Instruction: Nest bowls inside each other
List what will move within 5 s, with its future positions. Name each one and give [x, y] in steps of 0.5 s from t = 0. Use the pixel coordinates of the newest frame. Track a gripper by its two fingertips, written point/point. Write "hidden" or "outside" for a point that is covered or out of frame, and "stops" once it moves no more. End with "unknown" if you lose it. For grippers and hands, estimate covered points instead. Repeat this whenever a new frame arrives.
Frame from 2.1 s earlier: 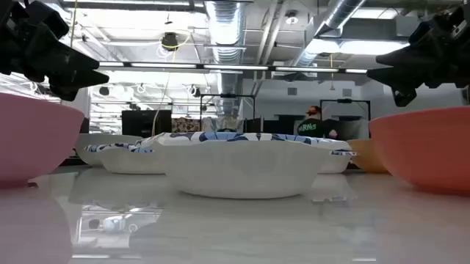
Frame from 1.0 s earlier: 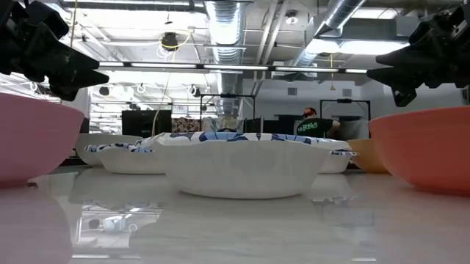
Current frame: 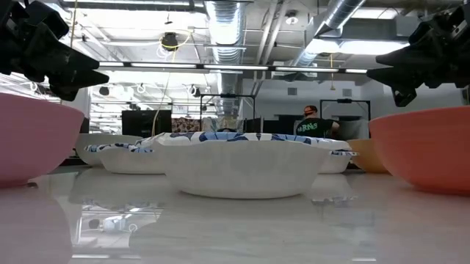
robot's left gripper: [106, 76]/[97, 66] [106, 76]/[97, 66] [108, 74]/[100, 65] [109, 71]/[102, 58] [109, 59]/[101, 43] [109, 45]/[103, 32] [117, 34]/[112, 23] [115, 44]/[107, 32] [115, 47]/[107, 37] [113, 48]/[105, 37] [112, 50]/[104, 39]
robot's right gripper: [374, 66]/[366, 79] [374, 66]/[366, 79] [374, 66]/[366, 79] [374, 64]/[366, 79] [372, 44]/[364, 59] [363, 46]/[360, 55] [341, 72]/[340, 76] [306, 48]/[303, 52] [247, 69]/[248, 72] [237, 139]/[238, 137] [249, 149]/[250, 151]

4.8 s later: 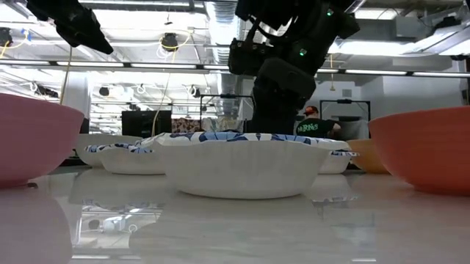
blue-patterned paper bowl: [243, 164] [242, 163] [239, 153] [255, 121] [298, 111] [314, 141] [320, 156] stops
robot's left gripper: [112, 49]/[104, 38] [112, 50]/[104, 39] [112, 50]/[104, 39] [109, 51]/[100, 39] [110, 51]/[102, 39] [113, 50]/[106, 39] [112, 51]/[106, 39] [114, 54]/[109, 43] stops
robot's right gripper: [246, 148]/[247, 147] [257, 154]/[257, 154] [258, 154]/[258, 154] [276, 92]/[276, 92] [331, 99]/[331, 99] [340, 129]/[340, 129] [344, 148]/[345, 148] [337, 139]/[346, 139] [305, 99]/[313, 104] [247, 49]/[247, 55] [182, 81]/[184, 79]

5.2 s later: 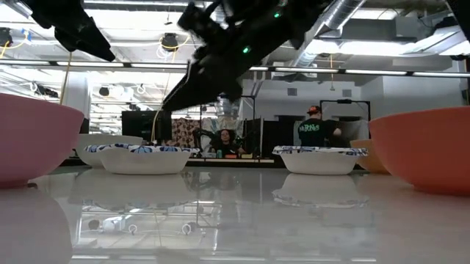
blue-patterned paper bowl: [142, 158] [142, 158] [144, 155] [187, 132] [257, 97] [321, 107] [317, 125] [318, 129] [319, 133] stops
robot's right gripper: [167, 108]/[168, 102] [160, 156]/[160, 145] [169, 156]/[169, 150] [183, 140]/[183, 140] [267, 88]/[267, 88] [321, 102]/[321, 102] [320, 117]/[320, 116] [321, 123]/[321, 122] [321, 125]/[322, 122] [319, 121]/[320, 118] [319, 117]/[319, 116]

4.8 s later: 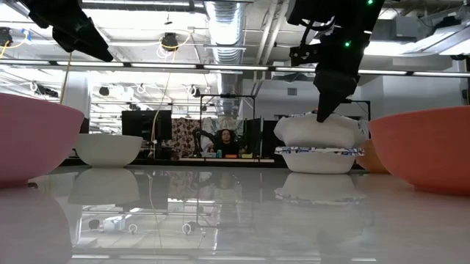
blue-patterned paper bowl: [321, 133] [322, 128] [321, 130] [324, 139] [323, 143] [322, 147] [320, 152] stops
robot's left gripper: [113, 56]/[108, 47] [113, 56]/[108, 47] [114, 56]/[109, 47] [114, 56]/[110, 47] [114, 56]/[110, 47] [114, 56]/[109, 47] [113, 81]/[113, 77] [110, 111]/[113, 109] [110, 120]/[117, 120] [111, 132]/[115, 135] [108, 150]/[109, 153]
robot's right gripper: [320, 119]/[321, 119] [324, 113]/[324, 113] [323, 114]/[323, 114] [325, 125]/[325, 125] [325, 132]/[325, 130] [320, 135]/[320, 131] [303, 127]/[303, 123] stops

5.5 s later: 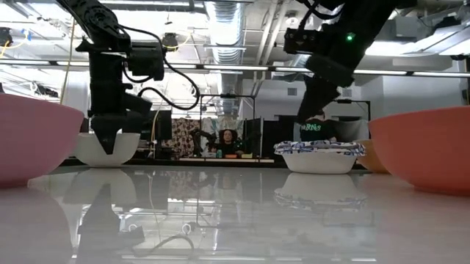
plain white bowl: [106, 149] [139, 120] [175, 73] [184, 56] [201, 58] [219, 61] [229, 62] [229, 62] [230, 63] [232, 64] [235, 67]
robot's left gripper: [110, 149]/[110, 149] [137, 126]/[137, 126] [166, 90]/[166, 90] [173, 79]/[173, 79] [187, 96]/[187, 96] [199, 94]/[199, 94] [208, 84]/[208, 84] [207, 84]/[207, 84] [207, 84]/[207, 84] [210, 84]/[210, 84] [216, 83]/[213, 87]
robot's right gripper: [297, 120]/[300, 118] [278, 99]/[284, 97] [263, 69]/[271, 67] outside [234, 1]/[242, 3] [236, 28]/[243, 29] [236, 38]/[244, 37] [242, 23]/[250, 20] [243, 40]/[257, 36] [248, 47]/[253, 46] [252, 51]/[252, 51]

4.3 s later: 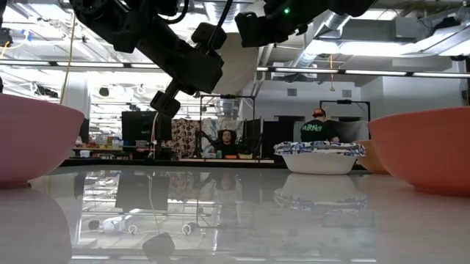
plain white bowl: [231, 63] [234, 66] [236, 69] [236, 74] [242, 85] [271, 85] [305, 94] [316, 126] [317, 139] [319, 144] [319, 144]
robot's left gripper: [209, 85]/[209, 85] [213, 85]/[212, 85] [218, 81]/[212, 91] [217, 72]/[208, 90] [208, 30]/[207, 52] outside outside outside outside stops
robot's right gripper: [245, 44]/[255, 42] [252, 50]/[253, 50] [250, 51]/[250, 51] [253, 58]/[254, 58] [256, 67]/[256, 67] [282, 75]/[282, 76] [314, 103]/[315, 104] [325, 128]/[326, 128] [328, 138]/[328, 138] [329, 141]/[332, 142] [326, 140]/[332, 142]

